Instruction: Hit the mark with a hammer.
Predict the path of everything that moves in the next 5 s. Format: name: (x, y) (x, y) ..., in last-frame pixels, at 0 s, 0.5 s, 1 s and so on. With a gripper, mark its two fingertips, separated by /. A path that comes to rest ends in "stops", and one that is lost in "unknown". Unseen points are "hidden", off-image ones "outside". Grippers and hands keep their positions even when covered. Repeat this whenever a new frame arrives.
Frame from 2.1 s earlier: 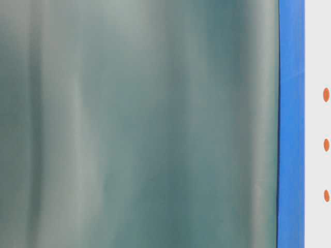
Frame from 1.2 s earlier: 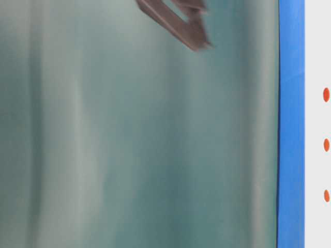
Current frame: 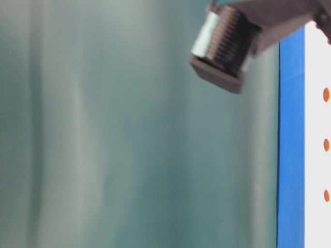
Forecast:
wooden mallet: hidden hidden hidden (309, 194) (266, 181) (225, 170) (193, 166) (181, 165) stops
robot's left gripper: outside outside outside outside outside outside outside outside outside outside (153, 229)/(113, 243)
robot's right gripper: outside outside outside (302, 143)/(299, 143) (230, 145)/(229, 144) (227, 145)/(224, 144) (198, 158)/(189, 158) (183, 161)/(173, 161) stops

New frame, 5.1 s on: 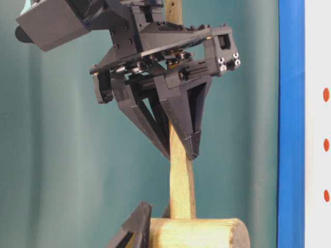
wooden mallet: (183, 165) (196, 164) (209, 162) (223, 160) (227, 161) (229, 164) (228, 164) (225, 160) (208, 145) (197, 137) (210, 142)
robot's left gripper: (155, 221)/(116, 232) (148, 217)/(126, 222) (149, 217)/(129, 222) (165, 219)/(160, 225) (171, 221)/(170, 228) (165, 219)/(163, 227) (166, 219)/(165, 228) (161, 218)/(156, 236) outside outside outside
robot's right gripper: (185, 160)/(176, 160) (185, 160)/(176, 160) (194, 161)/(153, 156) (199, 142)/(177, 137) (216, 148)/(195, 141) (256, 163)/(233, 153) (249, 157)/(246, 156) (249, 151)/(247, 150) (215, 102)/(214, 102) (204, 96)/(203, 96) (211, 109)/(210, 108)

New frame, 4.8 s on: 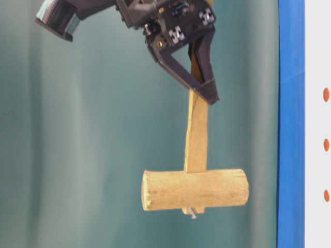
wooden mallet: (196, 138) (229, 147) (277, 154) (214, 120) (245, 110) (235, 97) (209, 81) (257, 71) (254, 72) (228, 88) (223, 120)
robot's right gripper: (208, 104)/(207, 103) (231, 114)/(230, 113) (295, 124)/(292, 122) (214, 94)/(213, 93) (224, 71)/(223, 70) (302, 64)/(300, 63) (220, 31)/(220, 31) (247, 15)/(246, 16) (311, 8)/(308, 8) (233, 17)/(232, 17) (230, 62)/(230, 61)

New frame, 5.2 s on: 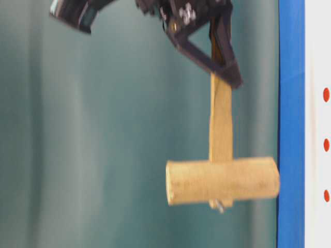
wooden mallet: (221, 132) (219, 146) (220, 151) (219, 152) (217, 154) (217, 154) (224, 155) (249, 154) (244, 161) (245, 164) (245, 164)
robot's left gripper: outside outside (157, 247)/outside (165, 197)/(162, 205) (168, 197)/(167, 202) (168, 198)/(166, 202) (172, 200)/(170, 204) (208, 216)/(191, 212) (213, 226)/(184, 216) stops
robot's right gripper: (232, 87)/(231, 86) (231, 111)/(230, 110) (231, 116)/(231, 115) (230, 117)/(230, 116) (228, 119)/(227, 118) (225, 121)/(225, 120) (228, 121)/(223, 115) (225, 123)/(207, 120) (254, 127)/(217, 130) (278, 137)/(249, 137) (269, 136)/(262, 137)

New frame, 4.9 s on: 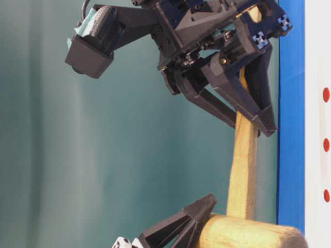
wooden mallet: (244, 164) (247, 165) (240, 155) (230, 129) (238, 140) (278, 188) (317, 236) hidden hidden hidden hidden
robot's left gripper: (211, 225)/(182, 216) (217, 224)/(180, 212) (220, 234)/(166, 219) outside outside outside outside outside outside outside outside
robot's right gripper: (267, 137)/(260, 137) (268, 137)/(262, 137) (254, 120)/(248, 121) (238, 62)/(233, 65) (252, 64)/(249, 66) (303, 118)/(297, 118) outside outside outside outside outside/(322, 122)

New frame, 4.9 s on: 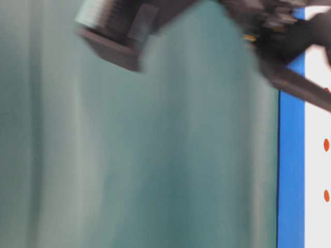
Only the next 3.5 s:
robot's right gripper: outside (183, 77)/(179, 83) (143, 9)/(145, 25) outside outside outside outside outside

